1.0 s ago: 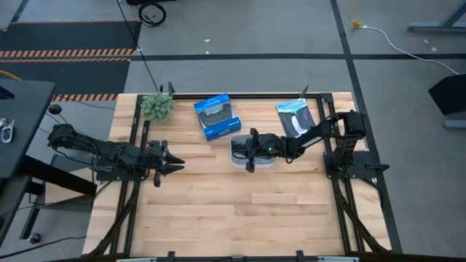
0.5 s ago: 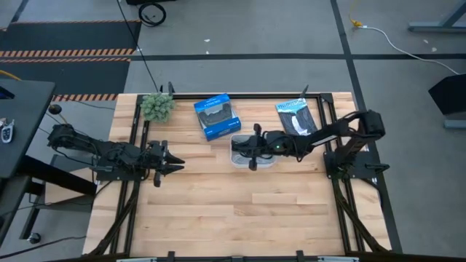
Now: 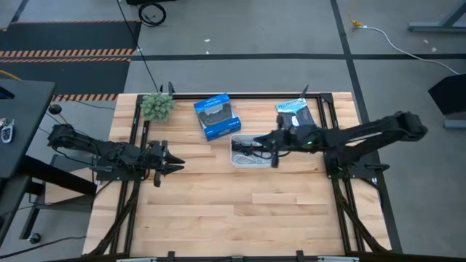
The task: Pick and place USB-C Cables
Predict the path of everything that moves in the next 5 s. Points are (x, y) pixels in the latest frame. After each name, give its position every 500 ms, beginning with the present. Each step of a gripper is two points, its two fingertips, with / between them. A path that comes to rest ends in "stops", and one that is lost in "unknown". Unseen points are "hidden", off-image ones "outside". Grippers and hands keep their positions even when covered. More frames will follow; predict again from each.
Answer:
robot's right gripper: (254, 140)/(254, 140) (273, 131)/(273, 131) (289, 128)/(289, 127) (290, 132)/(290, 132) (295, 132)/(295, 131) (301, 126)/(301, 126) (302, 127)/(302, 127) (295, 134)/(295, 133) (293, 141)/(293, 141) stops

